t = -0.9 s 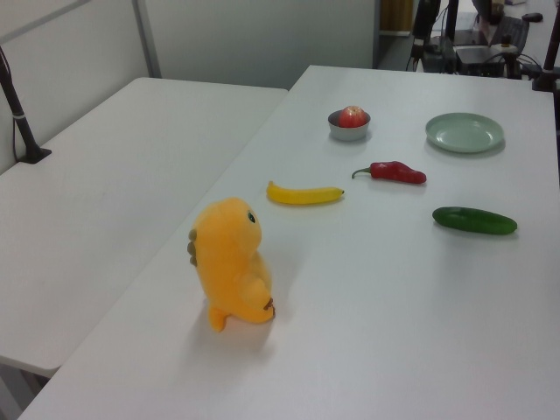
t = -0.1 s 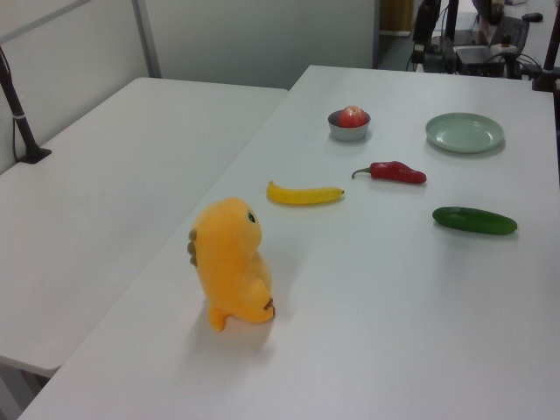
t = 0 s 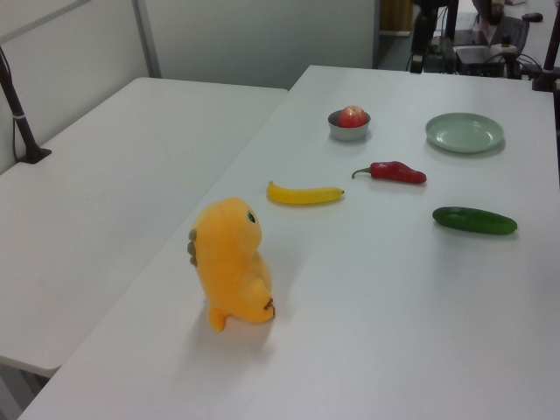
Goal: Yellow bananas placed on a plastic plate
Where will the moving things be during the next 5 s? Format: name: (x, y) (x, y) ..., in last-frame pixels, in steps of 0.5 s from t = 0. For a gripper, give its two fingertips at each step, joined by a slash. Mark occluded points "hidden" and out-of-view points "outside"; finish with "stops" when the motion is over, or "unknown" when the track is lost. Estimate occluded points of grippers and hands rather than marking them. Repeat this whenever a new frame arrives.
yellow banana: (304, 196) (304, 196) (304, 196) (304, 196) (304, 196) (304, 193) (304, 176) (316, 147) (358, 107) (421, 89) (459, 96)
gripper: (422, 60)/(415, 75) (378, 103)/(371, 120) (337, 131)/(328, 149) (325, 161)/(316, 181) (322, 177)/(314, 197) (318, 188)/(313, 203) (314, 194)/(312, 201) (322, 144)/(319, 150) (366, 107)/(363, 113) (429, 87)/(427, 92) (469, 96)/(468, 100)

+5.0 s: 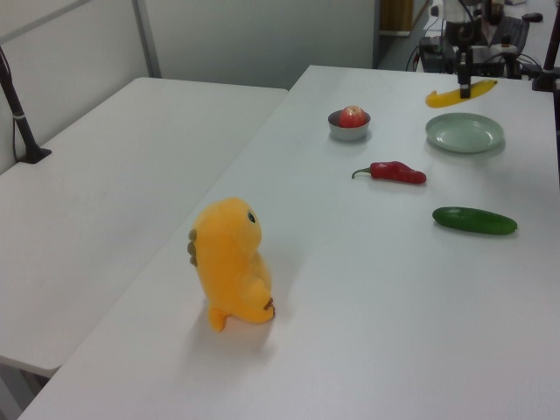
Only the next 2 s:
yellow banana: (459, 96) (458, 116) (458, 133) stops
gripper: (469, 96)/(468, 100) (467, 116)/(466, 121) (465, 125)/(464, 132) (459, 104)/(455, 118) (457, 33)/(440, 45)

